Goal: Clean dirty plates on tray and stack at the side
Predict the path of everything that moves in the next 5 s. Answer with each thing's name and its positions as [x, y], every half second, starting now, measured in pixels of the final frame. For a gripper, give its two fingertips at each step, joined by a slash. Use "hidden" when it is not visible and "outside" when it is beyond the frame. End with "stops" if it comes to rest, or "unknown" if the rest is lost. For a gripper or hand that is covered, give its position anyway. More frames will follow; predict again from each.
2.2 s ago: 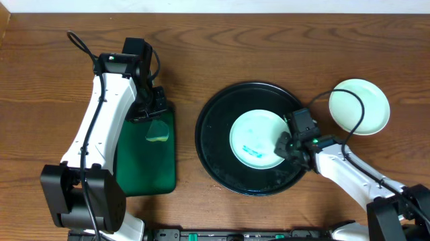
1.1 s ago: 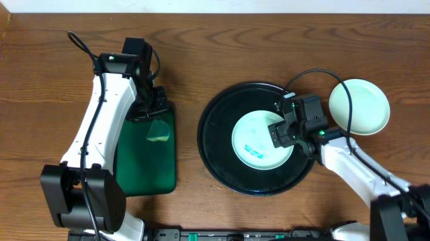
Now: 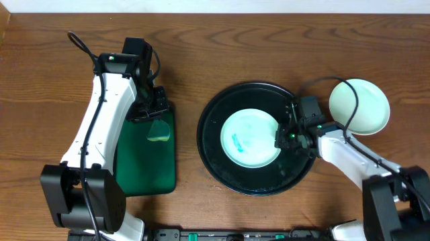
pale green plate with smear: [251, 138] [263, 141] [264, 142] [253, 139] [252, 139] [249, 139] [249, 139] [249, 139] [249, 139] [248, 139] [246, 141]
green sponge: [158, 123] [162, 116] [218, 115] [263, 135] [268, 134] [248, 137] [250, 138] [259, 138] [268, 139] [239, 132] [233, 137]
robot's left gripper: [156, 118]/[158, 117] [161, 111]/[163, 111] [222, 113]/[224, 113] [264, 132]/[266, 132] [269, 130]/[271, 129] [247, 138]/[248, 137] [228, 136]/[230, 136] [263, 134]/[264, 134] [268, 137]/[269, 137] [234, 127]/[235, 126] [224, 136]/[226, 135]
robot's right gripper: [280, 141]/[280, 141] [292, 150]/[292, 150] [293, 150]/[293, 150] [283, 140]/[283, 140] [281, 145]/[281, 145] [278, 146]/[278, 146] stops

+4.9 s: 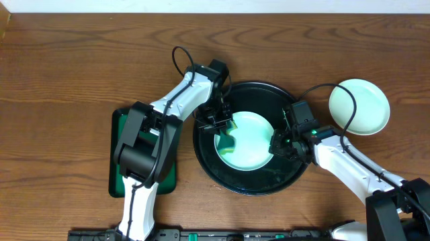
pale green plate with smear: [245, 141] [250, 142] [251, 142] [249, 142] [242, 141] [236, 141] [222, 139] [221, 139] [218, 137] [215, 130] [224, 136]
green sponge: [227, 136] [258, 144] [258, 142] [237, 135] [224, 135] [213, 135] [187, 124] [166, 124] [153, 125] stops
round black tray: [252, 138] [259, 139] [259, 139] [256, 139] [250, 137] [248, 137] [248, 137] [247, 136] [244, 135] stops
robot's left gripper: [222, 135]/[224, 135] [266, 146]/[268, 146] [270, 144]/[272, 143] [232, 135]/[233, 135] [219, 133]/[221, 133] [196, 136]/[198, 136] [186, 120]/[188, 120] [159, 120]/[162, 119] [146, 121]/[148, 121] [146, 121]/[148, 121] [150, 122]/[152, 122]
robot's right gripper: [276, 148]/[276, 148] [281, 149]/[281, 149] [283, 149]/[283, 149] [280, 149]/[280, 149] [275, 148]/[275, 148] [278, 150]/[278, 150] [263, 137]/[285, 144] [246, 134]/[266, 139] [234, 131]/[249, 136] [241, 136]/[241, 136] [253, 143]/[253, 143]

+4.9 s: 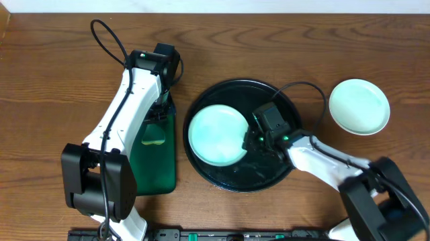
pale green plate with smear: [219, 135] [246, 137] [270, 116] [279, 109] [285, 107] [282, 106] [275, 107] [267, 108] [285, 107] [321, 105] [356, 113]
green sponge: [155, 125] [157, 126] [159, 120] [166, 124] stops
robot's left gripper: [149, 122]/[151, 121] [151, 122]/[153, 122] [153, 117]/[155, 117] [161, 122]/[163, 122] stops
robot's right gripper: [247, 141]/[247, 141] [277, 138]/[277, 138] [301, 112]/[301, 112] [301, 100]/[301, 100] [294, 95]/[294, 95] [286, 95]/[286, 95] [283, 96]/[283, 96] [283, 96]/[283, 96] [278, 122]/[278, 122] [336, 118]/[336, 118] [393, 135]/[393, 135]

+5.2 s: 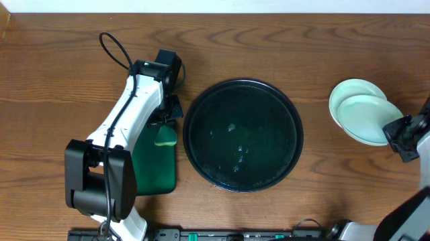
pale green plate with smear: [370, 120] [366, 112] [360, 106] stops
green sponge: [166, 127] [166, 127] [165, 129] [158, 128] [153, 131] [151, 138] stops
robot's left gripper: [162, 124]/[164, 123] [161, 124]/[164, 124] [161, 126]/[163, 126] [157, 124]/[159, 124] [144, 130]/[146, 130] [142, 141]/[154, 136] [137, 139]/[157, 132] [129, 122]/[154, 119] [100, 183]/[132, 186] [97, 205]/[132, 206] [97, 205]/[132, 206]
robot's right gripper: [394, 141]/[394, 141] [385, 125]/[391, 137] [359, 103]/[372, 121] [338, 82]/[369, 95] [310, 111]/[342, 110] [294, 137]/[329, 129] [294, 138]/[329, 127] [307, 134]/[348, 117] [339, 167]/[391, 149] [345, 174]/[398, 158] [343, 179]/[394, 164]

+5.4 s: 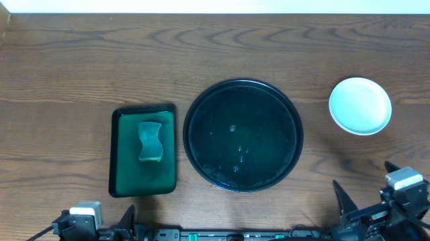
robot's left gripper: [96, 205]/[132, 206] [96, 205]/[133, 206] [96, 205]/[133, 206] [96, 205]/[133, 206] [96, 205]/[133, 206] [96, 205]/[133, 206] [96, 205]/[133, 206] [96, 205]/[133, 206] [96, 205]/[133, 206] [73, 167]/[115, 169] [96, 123]/[134, 124]
robot's right gripper: [334, 180]/[383, 164] [330, 174]/[377, 156] [319, 134]/[360, 123] [322, 135]/[361, 124] [331, 129]/[364, 127] [315, 135]/[345, 138] [310, 137]/[342, 137] stops

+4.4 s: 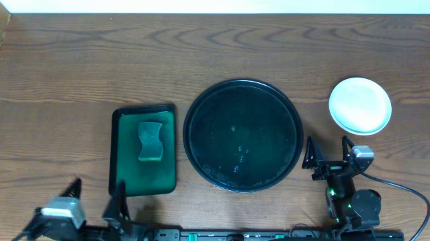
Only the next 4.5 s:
robot's left gripper: [81, 178]/[122, 180] [88, 126]/[128, 127] [108, 130]/[143, 131] [118, 133]/[147, 131] [118, 136]/[144, 131] [122, 140]/[147, 135] stops

